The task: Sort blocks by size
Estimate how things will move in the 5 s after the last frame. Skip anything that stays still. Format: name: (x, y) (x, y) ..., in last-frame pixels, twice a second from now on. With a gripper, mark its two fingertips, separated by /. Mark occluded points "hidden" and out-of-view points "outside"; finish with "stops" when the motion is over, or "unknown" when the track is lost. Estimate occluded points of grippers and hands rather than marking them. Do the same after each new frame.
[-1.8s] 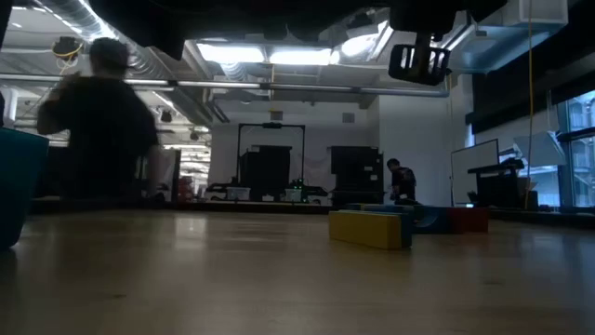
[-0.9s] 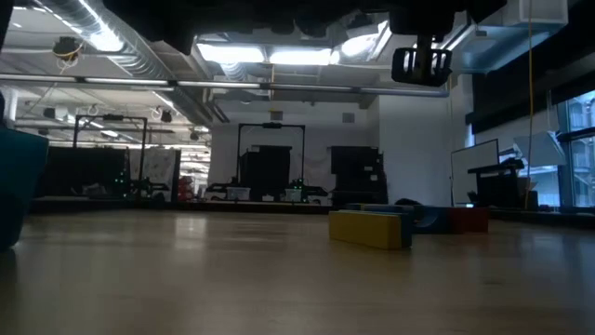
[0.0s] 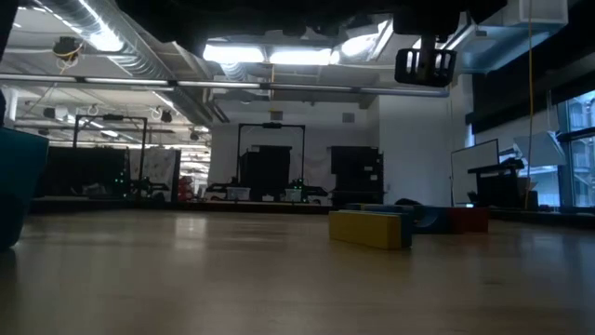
red arch block: (464, 220) (464, 220) (464, 220) (464, 220) (464, 220) (464, 220) (464, 220) (464, 220) (459, 220) (444, 192) (423, 143)
robot's left gripper: outside outside outside (145, 48)/(128, 20) outside outside (102, 65)/(94, 23) (170, 63)/(165, 29) (172, 64)/(167, 31) (188, 73)/(186, 48) (279, 89)/(278, 74)
robot's right gripper: outside outside/(385, 5) outside (436, 8)/(428, 42) (432, 18)/(424, 49) (450, 47)/(442, 74) (477, 163)/(469, 161) (460, 187)/(452, 185) (464, 217)/(455, 212) (469, 228)/(465, 226) (449, 185)/(447, 186)

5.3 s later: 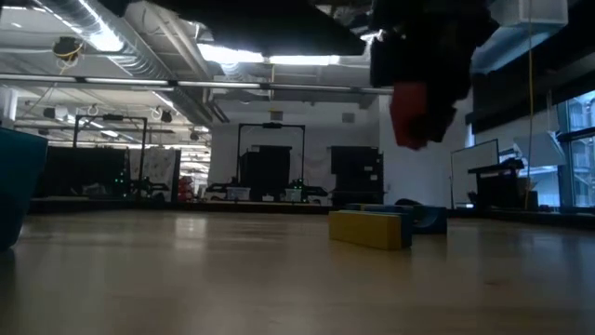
red arch block: (410, 114) (402, 98) (394, 81) (359, 63) (218, 44) (84, 36) (7, 81) (25, 124) hidden hidden hidden
robot's left gripper: (359, 47)/(363, 50) (380, 43)/(383, 53) (390, 45)/(392, 52) (390, 44)/(392, 48) (360, 4)/outside (93, 39)/(64, 1) outside outside outside (1, 98)/outside (1, 98)/outside
robot's right gripper: (419, 140)/(417, 145) (395, 98)/(394, 107) (390, 88)/(388, 97) (390, 85)/(387, 103) (399, 85)/(391, 113) (406, 116)/(398, 136) (405, 117)/(398, 137) (409, 156)/(404, 163) (432, 190)/(425, 189) (440, 201)/(429, 200) (438, 204)/(427, 199)

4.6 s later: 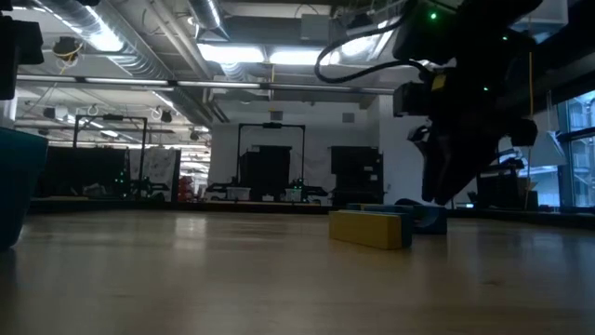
blue arch block: (421, 221) (419, 221) (416, 221) (416, 221) (416, 221) (416, 221) (417, 221) (418, 221) (416, 221) (394, 181) (350, 79)
robot's left gripper: (1, 98)/outside (2, 98)/outside (19, 98)/outside (21, 94)/outside (21, 94)/outside (21, 94)/outside (21, 94)/outside (25, 94)/(1, 56) (32, 90)/(9, 50) (178, 57)/(170, 25) (278, 1)/outside
robot's right gripper: (439, 203)/(428, 199) (439, 206)/(428, 201) (435, 202)/(424, 198) (427, 186)/(419, 185) (427, 186)/(419, 186) (434, 193)/(419, 191) (433, 209)/(417, 203) (432, 217)/(416, 210) (436, 235)/(419, 226) (429, 206)/(418, 206) (383, 82)/(367, 102)

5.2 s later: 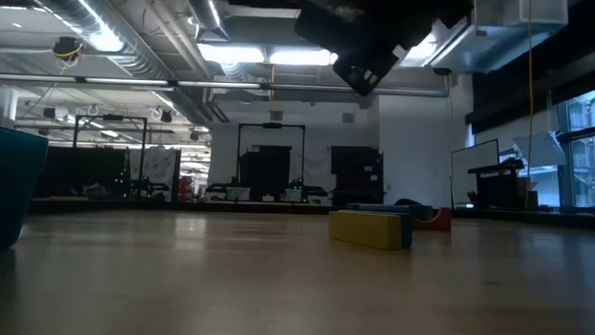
blue arch block: (330, 28) (318, 63) (322, 69) (311, 60) (309, 63) (307, 66) hidden hidden hidden hidden hidden
robot's left gripper: (306, 1)/outside outside (316, 13)/(308, 20) (313, 49)/(305, 59) (315, 69)/(310, 76) (311, 72)/(310, 73) (297, 57)/(295, 58) (50, 42)/(43, 36) outside outside (6, 93)/outside
robot's right gripper: (364, 26)/(347, 55) (332, 53)/(332, 79) (330, 45)/(342, 76) (314, 34)/(330, 63) (309, 35)/(326, 63) (307, 39)/(323, 67) (310, 11)/(330, 66) outside/(361, 59) (399, 103)/(393, 136) (444, 166)/(435, 169) (441, 197)/(436, 195)

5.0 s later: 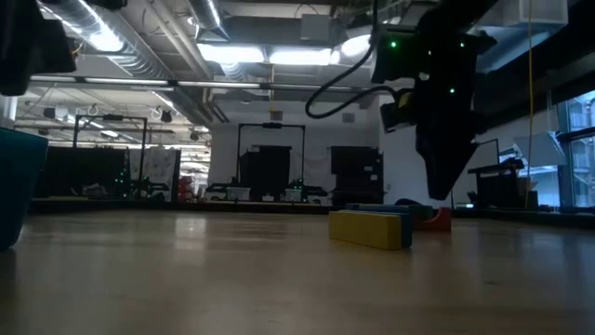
green arch block: (412, 217) (412, 217) (412, 217) (412, 217) (412, 217) (410, 217) (403, 217) (395, 217) (385, 216) (377, 215) (377, 215)
robot's left gripper: (6, 93)/outside (27, 98)/(8, 73) (27, 97)/(8, 73) (27, 97)/(8, 73) (31, 98)/(13, 74) (41, 99)/(24, 76) (50, 100)/(35, 78) (106, 90)/(97, 70) (239, 61)/(242, 52) (284, 53)/(286, 50) (284, 73)/(288, 71)
robot's right gripper: (441, 197)/(436, 195) (439, 203)/(435, 200) (431, 212)/(428, 206) (417, 194)/(415, 190) (432, 191)/(408, 182) (437, 211)/(414, 199) (427, 218)/(406, 207) (421, 217)/(418, 215) (380, 167)/(377, 167) (366, 137)/(366, 137) (384, 162)/(378, 162)

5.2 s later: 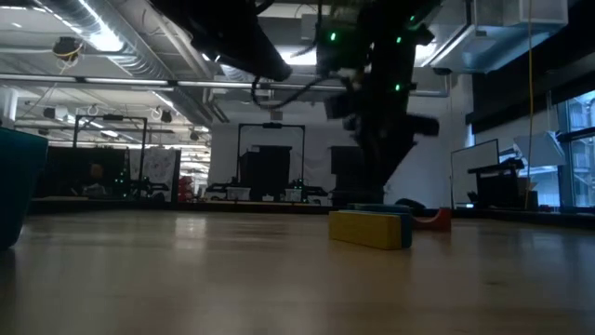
green arch block: (377, 215) (377, 215) (377, 215) (377, 215) (377, 215) (380, 215) (381, 198) (356, 149) (335, 121) (346, 111) (342, 106)
robot's left gripper: (286, 77)/(290, 75) (286, 77)/(290, 75) (286, 77)/(290, 75) (286, 77)/(290, 75) (286, 77)/(290, 75) (286, 77)/(290, 75) (287, 75)/(290, 75) (291, 73)/(291, 73) (297, 80)/(298, 80) (318, 91)/(310, 103) (324, 82)/(317, 95)
robot's right gripper: (379, 184)/(371, 180) (382, 200)/(378, 198) (387, 196)/(382, 194) (386, 193)/(382, 192) (383, 200)/(379, 198) (387, 213)/(383, 211) (389, 202)/(388, 201) (354, 126)/(352, 129) (338, 105)/(337, 108) (347, 89)/(345, 93) (343, 86)/(342, 91)

